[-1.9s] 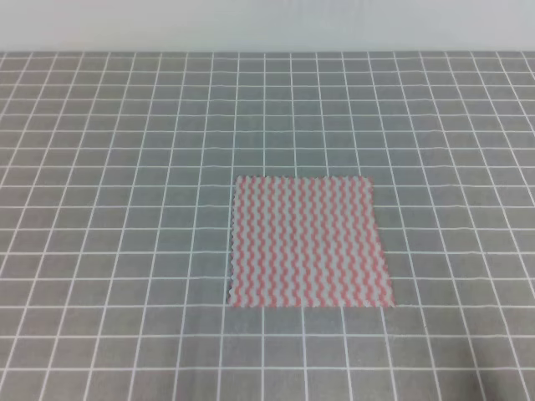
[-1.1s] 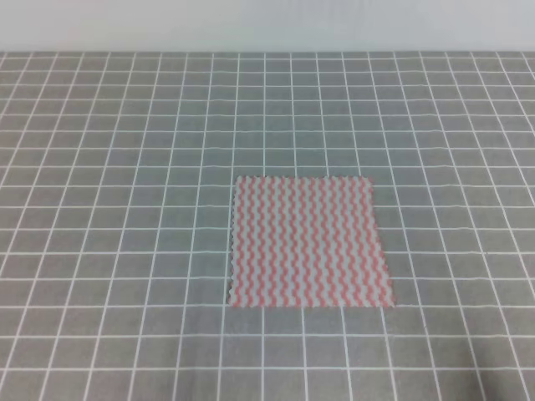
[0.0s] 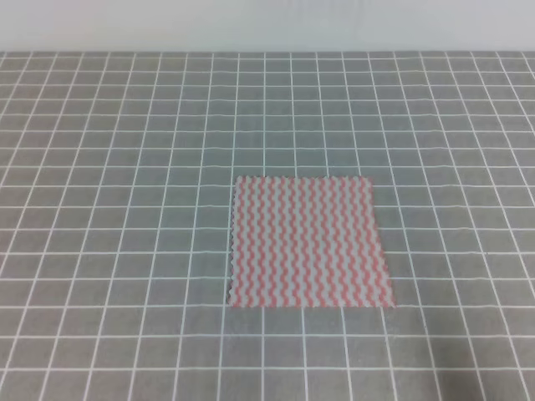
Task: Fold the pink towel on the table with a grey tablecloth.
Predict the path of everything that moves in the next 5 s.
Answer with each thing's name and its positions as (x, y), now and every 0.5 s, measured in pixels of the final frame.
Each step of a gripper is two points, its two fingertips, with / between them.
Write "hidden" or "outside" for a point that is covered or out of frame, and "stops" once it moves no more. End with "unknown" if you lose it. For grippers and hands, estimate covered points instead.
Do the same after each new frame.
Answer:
left gripper: outside outside outside (32, 289)/(37, 299) (47, 270)/(53, 285) (65, 245)/(73, 268) (88, 230)/(97, 256) (125, 228)/(127, 253) (130, 220)/(131, 245) stops
right gripper: outside outside outside outside outside outside (388, 296)/(412, 298) (374, 292)/(403, 292) (373, 304)/(400, 303) (371, 305)/(392, 304) (373, 303)/(381, 302)

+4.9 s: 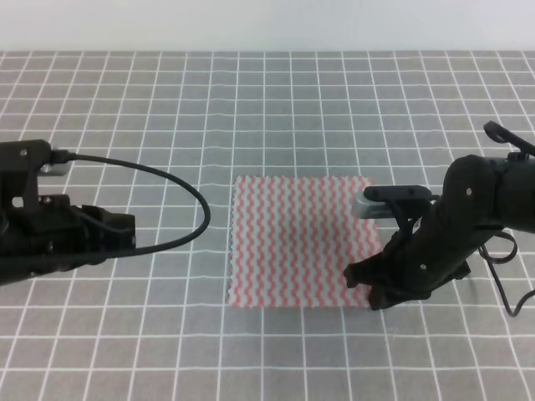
pink zigzag towel: (307, 242) (302, 240) (301, 238) (299, 236) (295, 230) (293, 227) (293, 227) (293, 226) (294, 225) (296, 224) (300, 223)
left gripper: (132, 221)/(133, 246) (139, 223)/(136, 251) (185, 244)/(171, 280) (210, 248)/(212, 280) (218, 258)/(231, 280) (227, 283)/(243, 309) (236, 285)/(252, 308) (248, 286)/(260, 302) (257, 288)/(265, 298) (254, 282)/(258, 290) (256, 264)/(260, 270)
right gripper: (374, 308)/(382, 307) (370, 281)/(377, 280) (368, 272)/(376, 271) (365, 261)/(373, 260) (358, 237)/(365, 236) (354, 229)/(362, 228) (354, 229)/(362, 228) (354, 228)/(362, 228) (355, 228)/(363, 227) (359, 231)/(366, 230) (365, 239)/(372, 237)

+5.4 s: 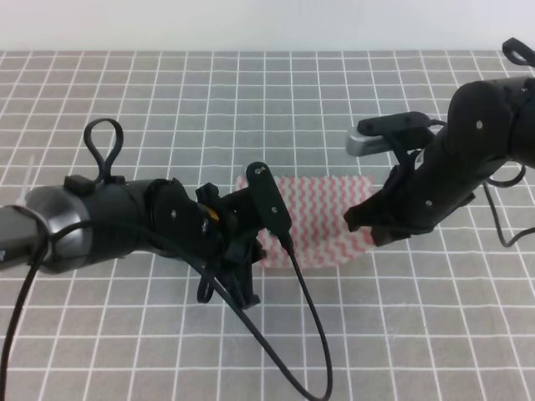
pink zigzag towel: (303, 221) (303, 218) (301, 215) (302, 213) (303, 211) (303, 211) stops
left gripper: (260, 248)/(263, 255) (260, 234)/(263, 239) (253, 223)/(254, 229) (251, 215)/(252, 221) (250, 205)/(252, 212) (255, 200)/(257, 207) (253, 196)/(254, 203) (252, 193)/(253, 200) stops
right gripper: (375, 245)/(383, 243) (374, 239)/(381, 238) (367, 231)/(375, 230) (362, 226)/(370, 225) (359, 221)/(367, 220) (358, 219)/(365, 218) (356, 220)/(364, 219) (357, 219)/(365, 218) (358, 214)/(365, 213) stops

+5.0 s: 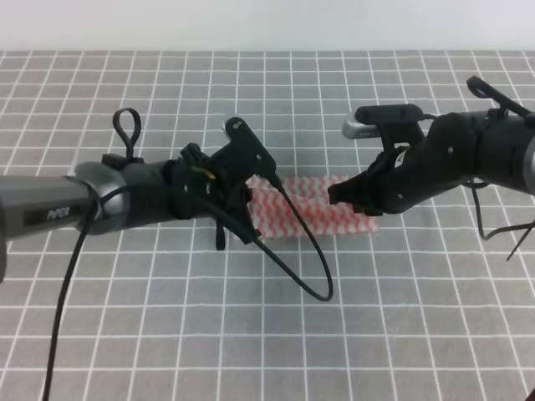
left gripper: (248, 191)/(250, 198) (248, 185)/(250, 192) (246, 185)/(248, 192) (242, 183)/(244, 190) (237, 175)/(239, 184) (232, 168)/(233, 177) (238, 188)/(245, 206) (244, 209)/(257, 235) (243, 194)/(254, 224) (252, 203)/(262, 229) (263, 212)/(271, 234)
right gripper: (354, 212)/(362, 212) (354, 211)/(361, 211) (353, 208)/(364, 209) (351, 199)/(364, 202) (348, 185)/(363, 189) (344, 171)/(361, 176) (326, 198)/(344, 201) (307, 226)/(326, 226) (303, 212)/(325, 212) (303, 206)/(324, 206) (308, 204)/(331, 203)

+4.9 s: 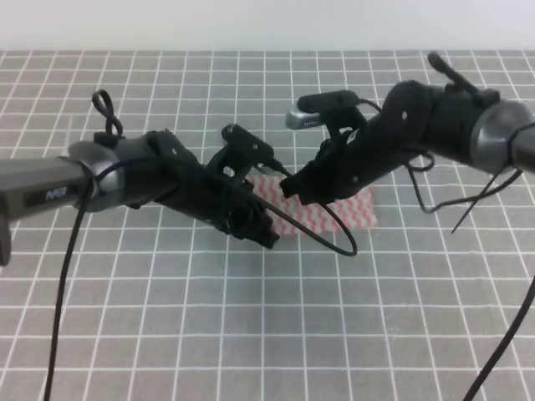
left gripper: (262, 217)/(271, 238) (265, 194)/(271, 217) (266, 177)/(271, 203) (265, 187)/(272, 212) (265, 188)/(272, 212) (262, 187)/(270, 212) (255, 184)/(266, 210) (255, 186)/(266, 212) (255, 190)/(266, 215) stops
right gripper: (303, 204)/(324, 203) (331, 202)/(356, 202) (354, 203)/(381, 202) (354, 209)/(382, 209) (352, 214)/(379, 217) (358, 211)/(381, 212) (356, 203)/(385, 205) (359, 210)/(383, 211) (359, 210)/(382, 211) (358, 210)/(380, 211) (359, 209)/(376, 209)

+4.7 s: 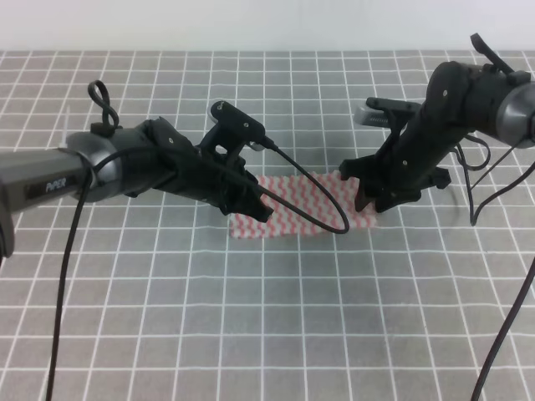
pink zigzag towel: (303, 204) (303, 204) (303, 202) (300, 200) (291, 200) (280, 201) (271, 203) (268, 205) stops
left gripper: (255, 190)/(266, 216) (255, 190)/(266, 216) (255, 190)/(266, 216) (255, 190)/(266, 216) (246, 168)/(256, 194) (229, 121)/(237, 150) stops
right gripper: (358, 211)/(380, 211) (360, 208)/(374, 208) (362, 199)/(370, 198) (349, 182)/(356, 181) (325, 173)/(332, 173) (303, 170)/(310, 170) (269, 182)/(276, 183) (251, 193)/(258, 194) (240, 199)/(249, 200) (230, 202)/(243, 204) (220, 205)/(237, 207)

